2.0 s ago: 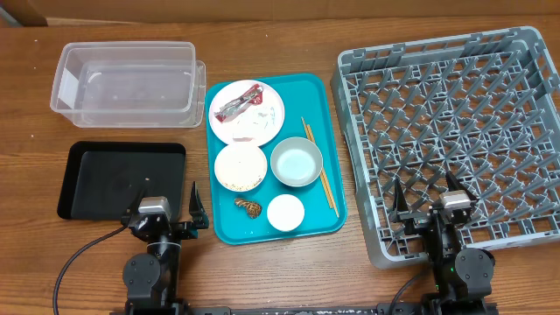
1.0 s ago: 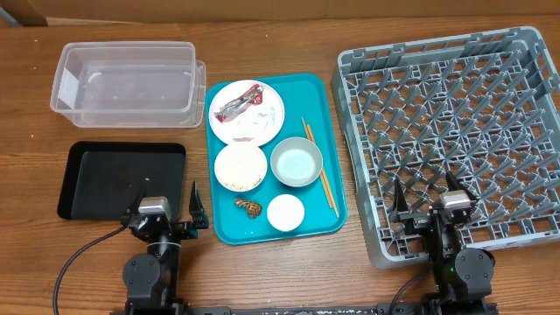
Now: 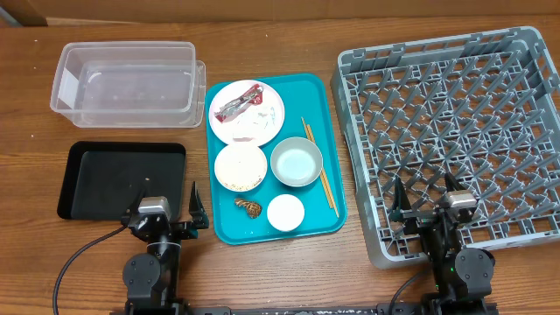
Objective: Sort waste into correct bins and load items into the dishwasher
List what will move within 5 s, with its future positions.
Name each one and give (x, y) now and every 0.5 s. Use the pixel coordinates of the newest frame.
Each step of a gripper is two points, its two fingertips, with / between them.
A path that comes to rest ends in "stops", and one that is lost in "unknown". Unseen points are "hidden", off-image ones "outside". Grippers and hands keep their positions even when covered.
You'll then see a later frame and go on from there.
robot's left gripper: (147, 187)/(193, 183) (150, 196)/(195, 190) (155, 178)/(201, 175) (162, 182)/(207, 178) (163, 182)/(208, 178) (166, 134)/(211, 133) (205, 90)/(244, 106) (211, 99)/(242, 113) (218, 103)/(235, 111) (220, 104)/(233, 111) (226, 111)/(226, 111)
robot's right gripper: (398, 179)/(445, 173) (400, 178)/(445, 176) (396, 166)/(441, 168) (386, 170)/(430, 173) stops

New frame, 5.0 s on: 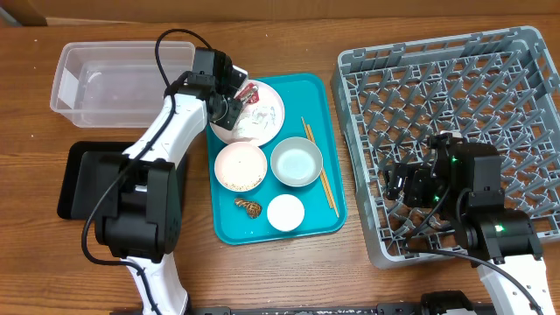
red foil wrapper: (239, 101) (204, 39) hidden hidden (164, 97) (164, 97) (164, 97) (166, 95) stops
robot's left gripper: (226, 111)/(226, 111) (211, 55)/(211, 55) (151, 70)/(151, 70) (156, 77)/(185, 75) (237, 84)/(264, 91) (259, 118)/(276, 123) (257, 101)/(257, 101) (168, 53)/(168, 53) (131, 67)/(148, 67) (148, 96)/(175, 94) (162, 147)/(188, 143)

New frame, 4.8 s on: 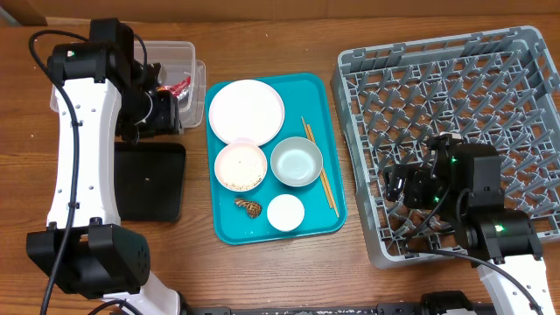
white cup: (285, 213) (285, 213) (285, 213) (286, 213) (288, 158) (302, 125) (324, 128) (335, 135) (334, 136) stops
robot's left gripper: (156, 137)/(182, 132) (196, 156)/(225, 159) (214, 175)/(251, 182) (259, 202)/(281, 211) (269, 192)/(270, 192) (285, 114)/(285, 114) (312, 131)/(312, 131) (321, 138)/(321, 138) (321, 138)/(321, 138) (321, 138)/(321, 138) (325, 141)/(325, 141)
robot's right gripper: (384, 173)/(428, 175) (384, 174)/(427, 176) (384, 174)/(428, 176) (384, 174)/(428, 176) (392, 172)/(437, 178) (348, 148)/(378, 133) (335, 164)/(347, 137) (336, 160)/(346, 134) (338, 155)/(345, 134) stops

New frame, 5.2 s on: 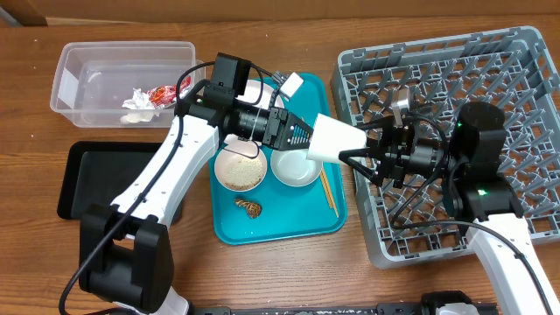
white cup: (337, 140) (350, 143) (439, 128) (545, 159) (542, 183) stops
pale grey bowl: (297, 162) (297, 162) (297, 162) (297, 162) (297, 162) (297, 162) (297, 162) (297, 162) (297, 165) (300, 136) (354, 66)
robot's left gripper: (325, 141)/(325, 141) (274, 152)/(299, 149) (179, 129)/(217, 124) (174, 132)/(213, 127) (172, 132)/(215, 127) (170, 135)/(216, 129) (160, 146)/(208, 139) stops
robot's right gripper: (338, 154)/(345, 132) (343, 156)/(357, 148) (440, 120)/(469, 127) outside (541, 154)/outside (509, 143)/(532, 176) (357, 118)/(391, 119) (302, 160)/(333, 158) (321, 168)/(322, 168) (325, 148)/(326, 148) (393, 67)/(393, 67)

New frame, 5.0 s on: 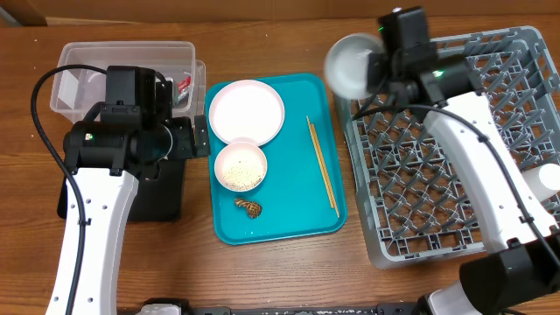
pale grey bowl: (354, 66) (496, 7) hidden hidden hidden hidden hidden (501, 98) stops
robot's left gripper: (158, 143)/(206, 136) (158, 134)/(206, 128) stops
robot's right gripper: (393, 67)/(393, 67) (552, 12)/(552, 12) outside outside (541, 103)/(541, 103) (497, 127)/(507, 128) (505, 126)/(507, 127) (481, 160)/(482, 160) (429, 207)/(429, 207) (418, 222)/(418, 222) (421, 228)/(421, 229)

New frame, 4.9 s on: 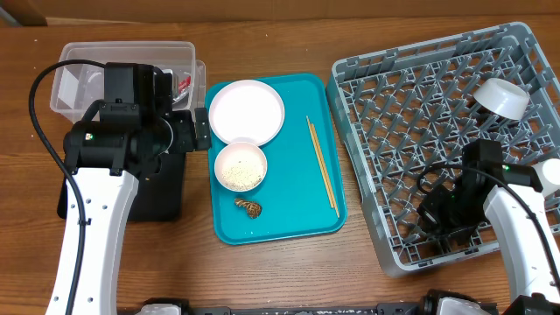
robot's left gripper: (160, 133)/(208, 127) (160, 133)/(208, 127) (160, 133)/(208, 127) (160, 133)/(208, 127) (160, 133)/(208, 127) (160, 134)/(208, 127) (160, 134)/(208, 128) (160, 134)/(208, 128) (160, 135)/(208, 129) (183, 136)/(229, 133) (240, 160)/(280, 165)
robot's right gripper: (422, 227)/(423, 227) (416, 230)/(416, 230) (414, 220)/(414, 220) (407, 220)/(407, 220) (406, 210)/(406, 210) (406, 218)/(406, 218) (402, 206)/(402, 206) (401, 207)/(401, 207) (411, 160)/(419, 164) (421, 150)/(467, 167) (428, 149)/(475, 168)

